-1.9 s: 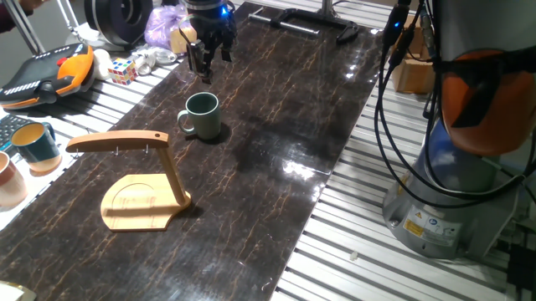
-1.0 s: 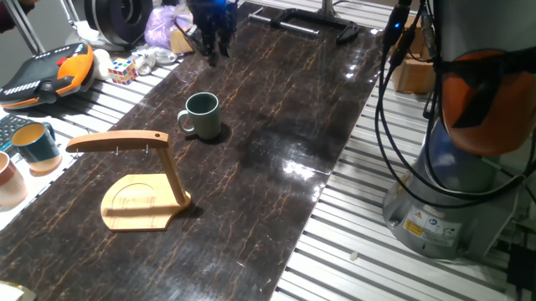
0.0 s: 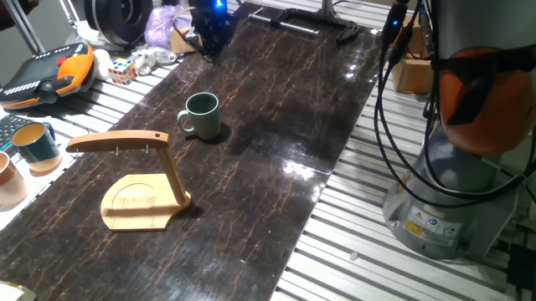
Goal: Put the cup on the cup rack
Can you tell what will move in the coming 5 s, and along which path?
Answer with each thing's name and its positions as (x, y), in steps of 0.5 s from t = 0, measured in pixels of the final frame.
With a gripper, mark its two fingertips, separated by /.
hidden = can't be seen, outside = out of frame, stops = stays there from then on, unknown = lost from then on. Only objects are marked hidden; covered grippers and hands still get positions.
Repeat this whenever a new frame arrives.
gripper: (215, 63)/(215, 63) (213, 65)/(213, 65) (206, 72)/(206, 72) (204, 74)/(204, 74) (205, 74)/(205, 74) (205, 74)/(205, 74) (205, 74)/(205, 74) (204, 74)/(204, 74) (202, 75)/(202, 75) (200, 77)/(200, 77) (198, 78)/(198, 78)

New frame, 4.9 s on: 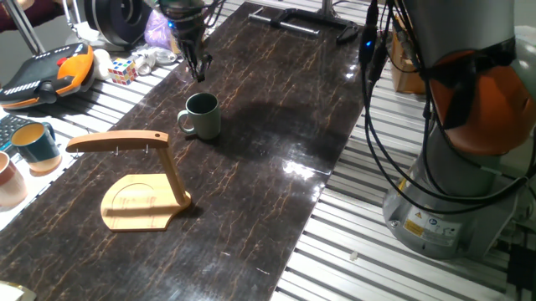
gripper: (198, 78)/(198, 78) (200, 79)/(200, 79) (202, 85)/(202, 85) (201, 87)/(201, 87) (200, 86)/(203, 93) (200, 86)/(203, 96) (201, 88)/(203, 96) (202, 91)/(204, 98) stops

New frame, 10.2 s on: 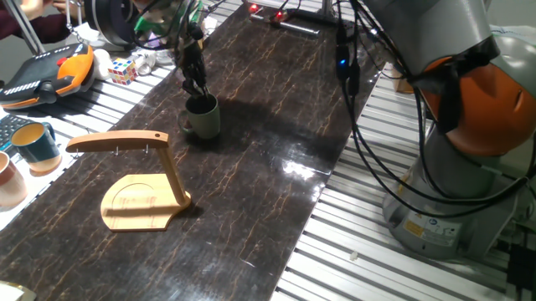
green mug: (202, 116) (193, 109) (181, 107) (165, 112) (157, 117) (159, 115) (162, 113) (164, 112) (166, 113) (167, 116) (168, 119)
gripper: (204, 97)/(204, 98) (199, 88)/(199, 88) (185, 85)/(185, 86) (168, 91)/(168, 91) (159, 97)/(159, 97) (160, 95)/(160, 95) (163, 91)/(163, 91) (164, 90)/(164, 91) (166, 92)/(166, 92) (167, 94)/(168, 95) (170, 97)/(170, 98)

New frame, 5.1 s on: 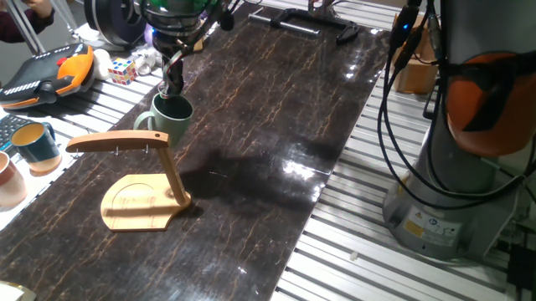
green mug: (168, 120) (170, 122) (171, 125) (171, 127) (173, 128) (173, 129) (173, 130) (169, 133) (155, 145) stops
gripper: (170, 98)/(170, 98) (171, 100)/(171, 100) (172, 102)/(172, 103) (172, 103)/(173, 104) (173, 104)/(173, 105) (173, 106)/(173, 106) (174, 106)/(174, 107) (174, 107)/(174, 108) (174, 105)/(174, 109) (174, 94)/(174, 94) (175, 87)/(175, 87)

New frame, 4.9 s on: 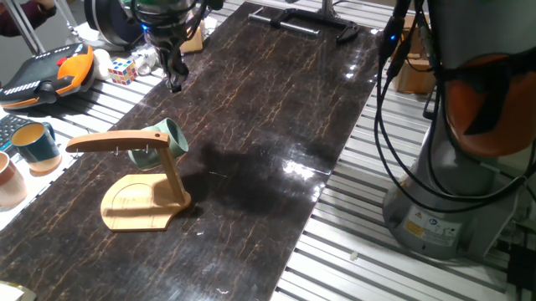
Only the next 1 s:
gripper: (175, 88)/(175, 88) (178, 79)/(178, 79) (181, 75)/(181, 75)

